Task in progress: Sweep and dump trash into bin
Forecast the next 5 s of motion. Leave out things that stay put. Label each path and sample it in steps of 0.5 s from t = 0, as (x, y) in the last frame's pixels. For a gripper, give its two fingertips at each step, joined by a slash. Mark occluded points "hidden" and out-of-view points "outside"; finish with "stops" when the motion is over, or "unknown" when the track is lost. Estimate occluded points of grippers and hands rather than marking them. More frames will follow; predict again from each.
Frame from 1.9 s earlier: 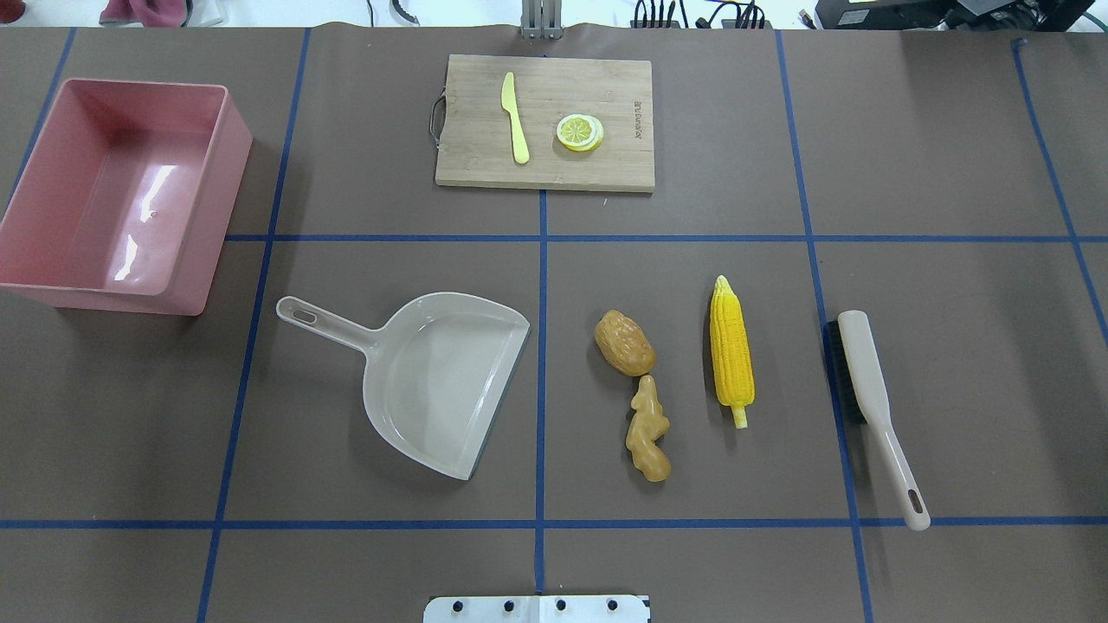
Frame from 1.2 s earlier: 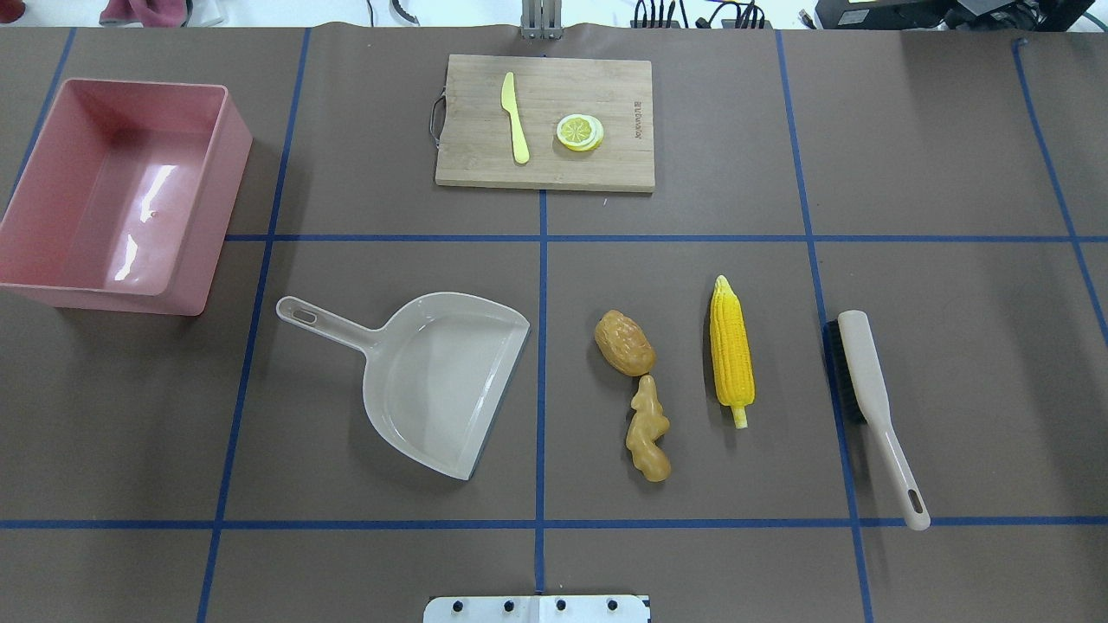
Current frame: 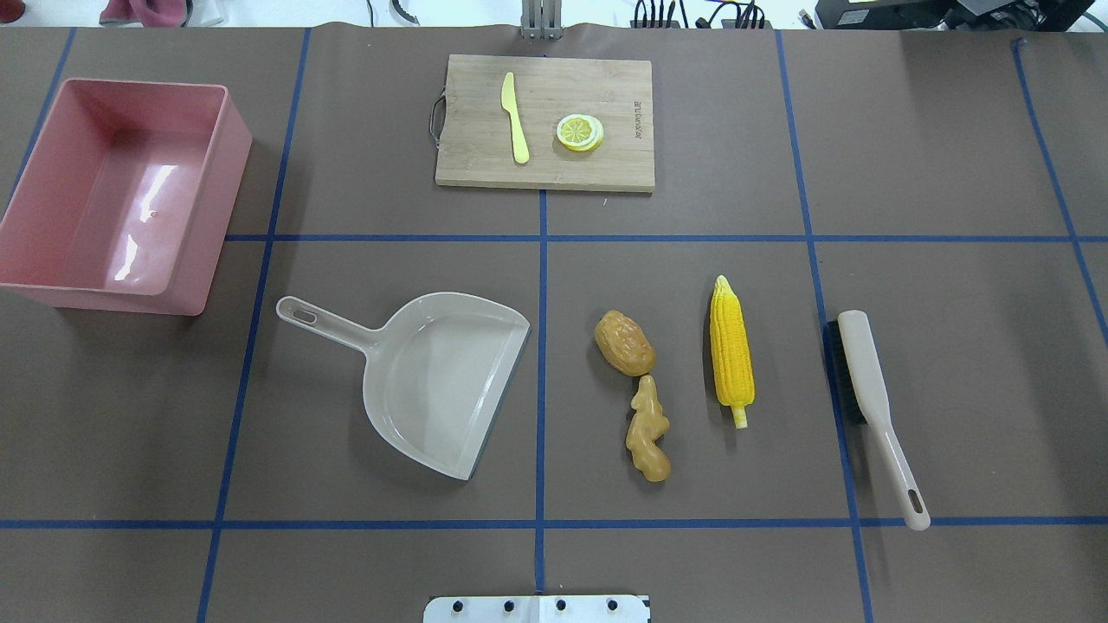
robot's left gripper: outside outside outside outside outside outside (16, 152)/(80, 205) (169, 225)/(191, 300) (293, 290)/(290, 365) (337, 309)/(320, 378) (340, 298)/(323, 364)
robot's right gripper: outside outside outside (985, 409)/(1060, 415) (906, 488)/(983, 484) (863, 492)/(937, 486) (865, 490)/(938, 486) (874, 491)/(929, 491) (878, 491)/(926, 492) (863, 484)/(910, 485) (874, 483)/(908, 484)

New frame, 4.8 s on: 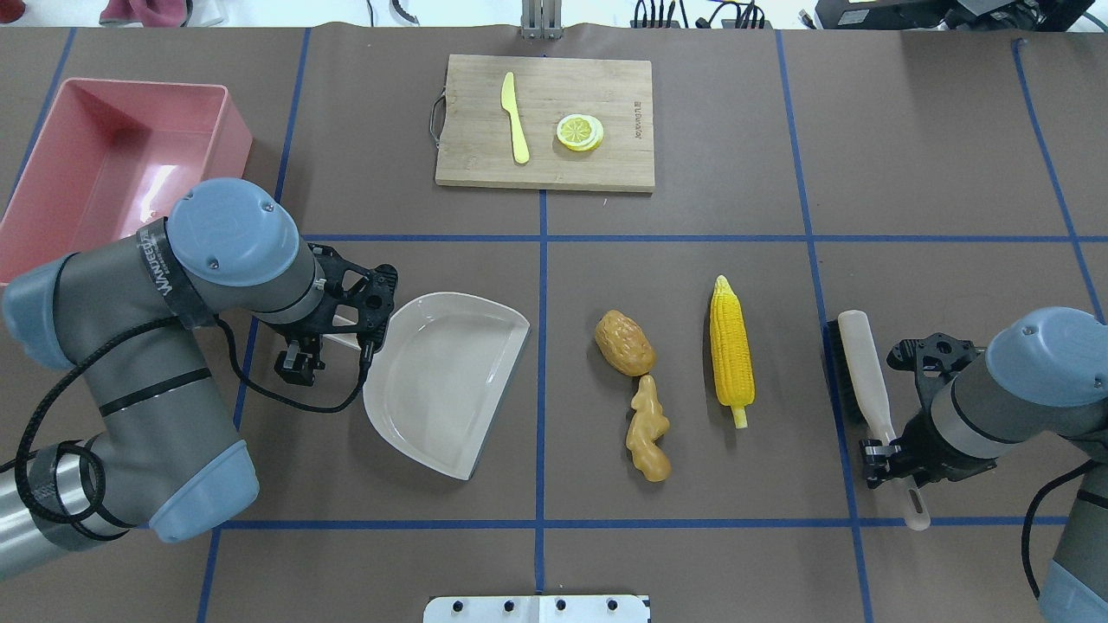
white plastic dustpan: (426, 377) (426, 377) (426, 377) (426, 360) (437, 349) (457, 341) (473, 334) (488, 329) (502, 334) (513, 355) (504, 355)
white hand brush with black bristles: (871, 403) (881, 390) (890, 376) (896, 357) (873, 348) (807, 369) (782, 374) (775, 371) (810, 363) (842, 384) (844, 388)
yellow corn cob: (731, 350) (731, 350) (731, 350) (731, 350) (731, 350) (731, 350) (729, 350) (730, 350) (756, 350) (769, 350) (774, 350)
robot's left gripper: (339, 300)/(321, 367) (345, 298)/(329, 362) (344, 304)/(328, 364) (341, 331)/(335, 354) (352, 323)/(346, 347) (373, 313)/(367, 336) (395, 306)/(390, 328) (405, 302)/(400, 324) (418, 309)/(413, 331) (430, 336)/(425, 358) (424, 334)/(418, 356)
robot's right gripper: (866, 483)/(908, 484) (885, 481)/(907, 482) (886, 458)/(907, 460) (890, 437)/(912, 440) (874, 433)/(896, 435) (798, 454)/(819, 455) (772, 460)/(793, 461) (770, 450)/(789, 451) (805, 443)/(824, 445) (845, 463)/(862, 463) (859, 475)/(873, 475)

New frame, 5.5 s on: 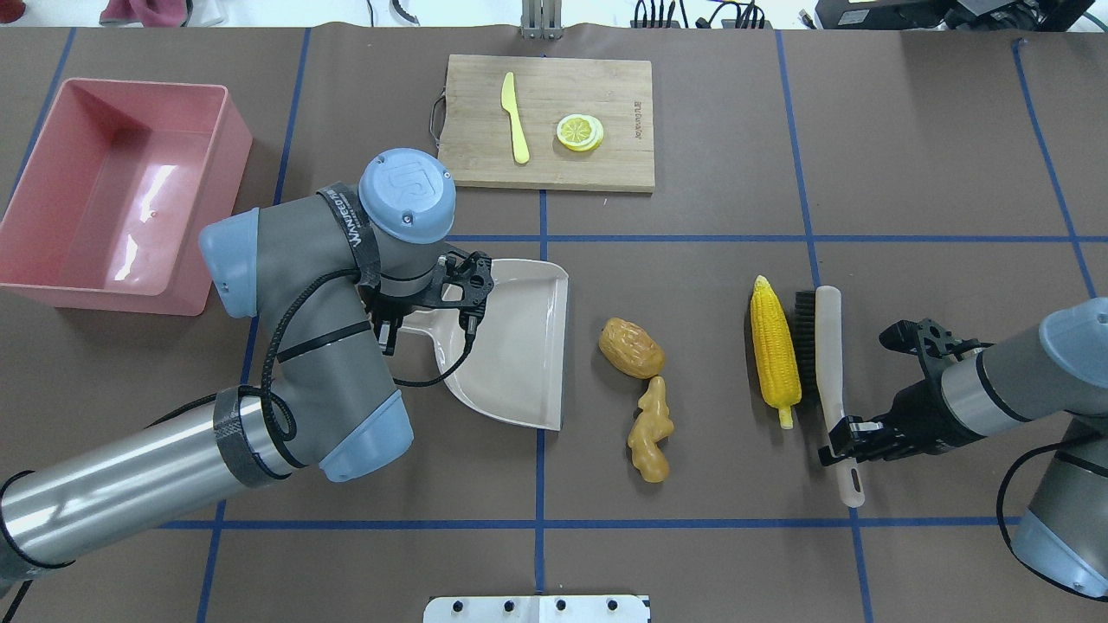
white plastic dustpan: (481, 339) (487, 338) (493, 337) (502, 339) (504, 341) (504, 342) (503, 343) (498, 345) (495, 346) (500, 350) (509, 361)
white hand brush with black bristles: (826, 381) (783, 372) (739, 365) (686, 376) (634, 376) (610, 381) (644, 375) (692, 417) (713, 483) (713, 530) (713, 560)
yellow corn cob: (774, 350) (734, 343) (694, 338) (628, 337) (557, 331) (549, 320) (548, 320) (541, 321) (536, 322) (539, 326) (549, 337)
brown potato: (632, 348) (632, 348) (630, 347) (571, 337) (500, 316) (516, 292) (515, 292) (508, 294) (504, 296) (508, 300) (516, 310)
robot's left gripper: (393, 319)/(388, 341) (393, 317)/(389, 340) (404, 316)/(400, 338) (414, 321)/(410, 343) (414, 322)/(410, 344) (413, 322)/(409, 344) (412, 323)/(408, 345) (405, 325)/(401, 347) (399, 327)/(395, 349) (401, 327)/(397, 349) (408, 342)/(404, 364)
robot's right gripper: (819, 460)/(834, 462) (774, 447)/(790, 449) (725, 445)/(742, 447) (677, 458)/(694, 461) (616, 458)/(635, 461) (590, 465)/(609, 468) (614, 454)/(635, 458) (678, 495)/(700, 502) (669, 578)/(692, 589) outside outside

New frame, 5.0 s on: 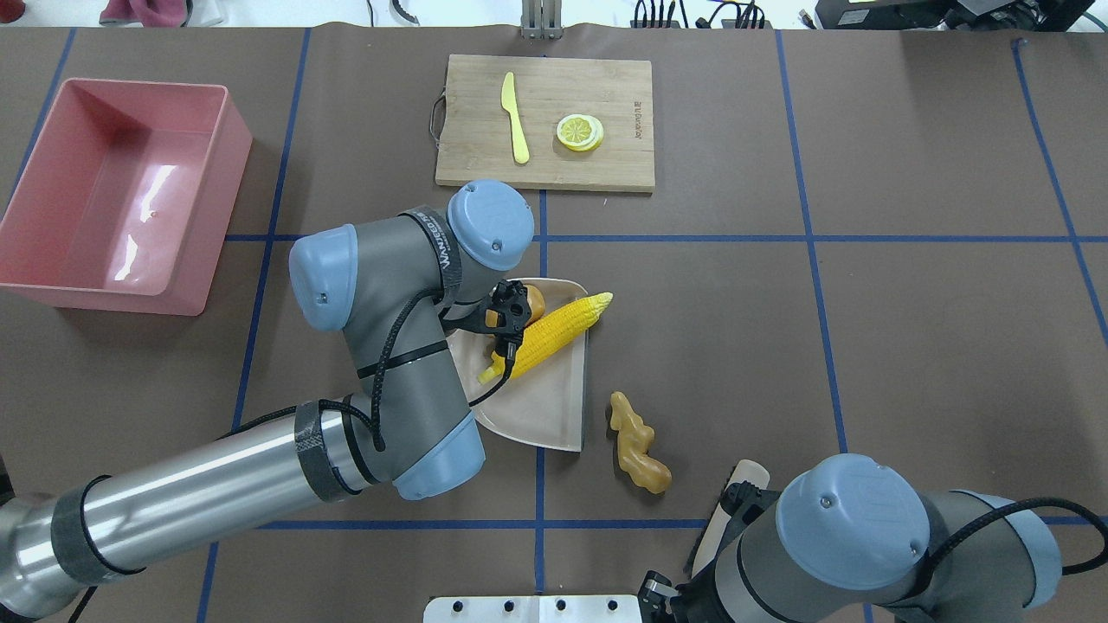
white plastic dustpan: (509, 360) (509, 368) (501, 368) (492, 363) (488, 362) (487, 356) (493, 361) stops
white hand brush with black bristles: (713, 559) (688, 561) (662, 551) (653, 536) (645, 524) (633, 508) (621, 488) (601, 472) (577, 463) (546, 457) (520, 456)
tan ginger root: (637, 445) (637, 445) (637, 445) (633, 442) (626, 436) (616, 426) (605, 422) (596, 414) (568, 398) (544, 388) (531, 382)
robot's right gripper: outside outside outside (600, 615)/outside (594, 603)/(614, 617) (586, 587)/(606, 599) (578, 565)/(598, 576) (556, 545)/(575, 556) (527, 535)/(546, 545) (496, 530)/(515, 542) (464, 527)/(483, 539)

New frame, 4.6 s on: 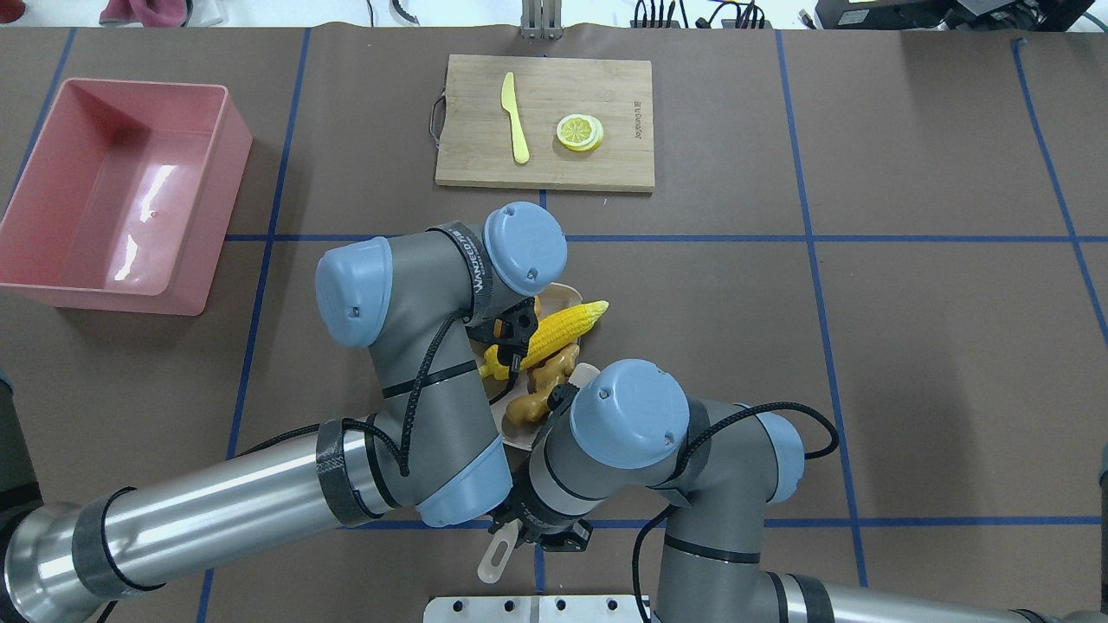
white plastic dustpan: (499, 365) (495, 365) (504, 362) (514, 359) (527, 354) (535, 342) (543, 319) (532, 276) (478, 198) (411, 119) (325, 44)
white hand brush with black bristles: (542, 457) (517, 455) (542, 453) (576, 440) (632, 374) (700, 295) (808, 275) (893, 278) (895, 281) (885, 282) (881, 288)
yellow corn cob: (542, 339) (540, 338) (545, 338) (552, 338) (563, 329) (576, 318) (585, 294) (569, 254) (505, 178) (432, 95) (338, 20)
brown potato: (511, 313) (509, 313) (515, 312) (522, 310) (532, 302) (544, 292) (550, 270) (531, 231) (462, 161) (383, 90) (285, 27)
tan ginger root: (542, 388) (529, 381) (536, 388) (546, 393) (557, 383) (574, 370) (581, 352) (568, 312) (517, 231) (456, 144) (379, 58)
robot's left gripper: (399, 333)/(394, 356) (398, 334)/(393, 357) (403, 336)/(397, 359) (411, 336)/(405, 358) (422, 333)/(418, 355) (440, 324)/(436, 347) (451, 316)/(448, 339) (434, 276)/(433, 299) (366, 213)/(369, 237) (309, 171)/(316, 194) (227, 123)/(242, 143)
robot's right gripper: (491, 530)/(511, 541) (463, 527)/(482, 539) (477, 527)/(497, 539) (523, 520)/(543, 532) (578, 451)/(600, 463) (664, 378)/(688, 385) (803, 355)/(826, 355) (910, 373)/(932, 371) (892, 360)/(913, 361) (888, 359)/(909, 361) (879, 365)/(899, 367)

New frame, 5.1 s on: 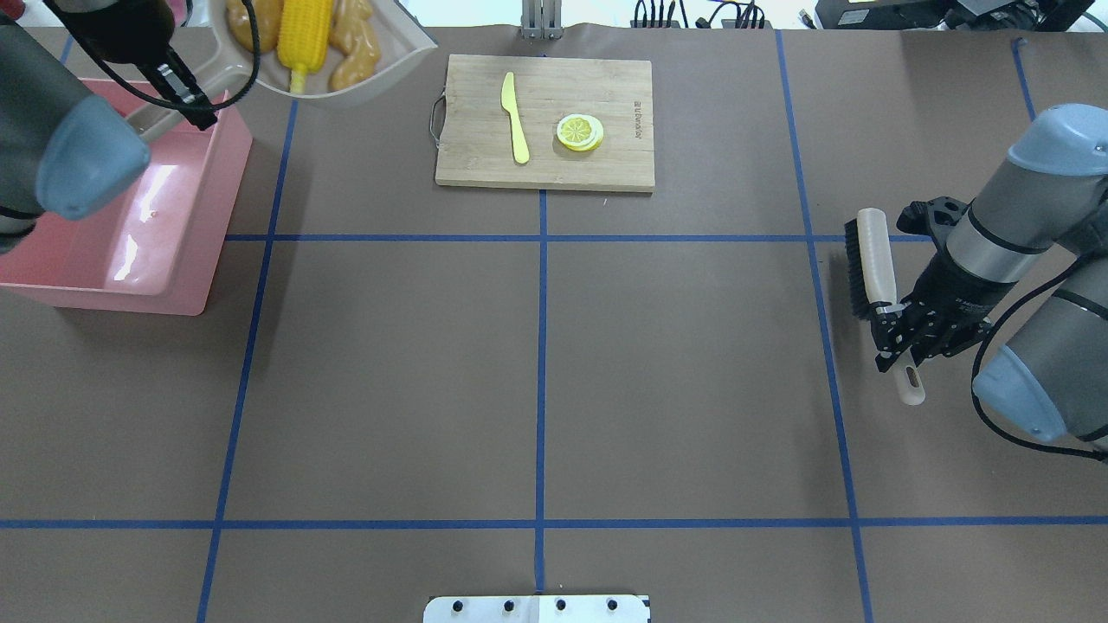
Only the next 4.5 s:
white plastic dustpan: (301, 26) (182, 18) (52, 60) (4, 110) (0, 195) (3, 165) (9, 159) (14, 187) hidden hidden
white hand brush with black bristles: (879, 291) (870, 312) (855, 313) (848, 310) (859, 308) stops
yellow corn cob: (308, 5) (181, 5) (39, 27) hidden hidden hidden (38, 133) (91, 216) (99, 224) (108, 232)
brown potato: (255, 14) (154, 3) hidden hidden hidden hidden hidden (33, 155) (53, 181) (72, 208)
tan ginger root: (355, 38) (233, 28) (78, 68) hidden hidden hidden (60, 182) (140, 249) hidden hidden
robot's left gripper: (197, 110)/(213, 130) (55, 89)/(71, 111) outside outside outside outside outside outside outside outside
robot's right gripper: (877, 370)/(897, 371) (868, 390)/(887, 392) (856, 392)/(876, 393) (848, 386)/(868, 387) (858, 384)/(877, 385) (860, 384)/(879, 384) (853, 380)/(886, 381) (853, 350)/(919, 356) (916, 295)/(984, 299) (1065, 268)/outside

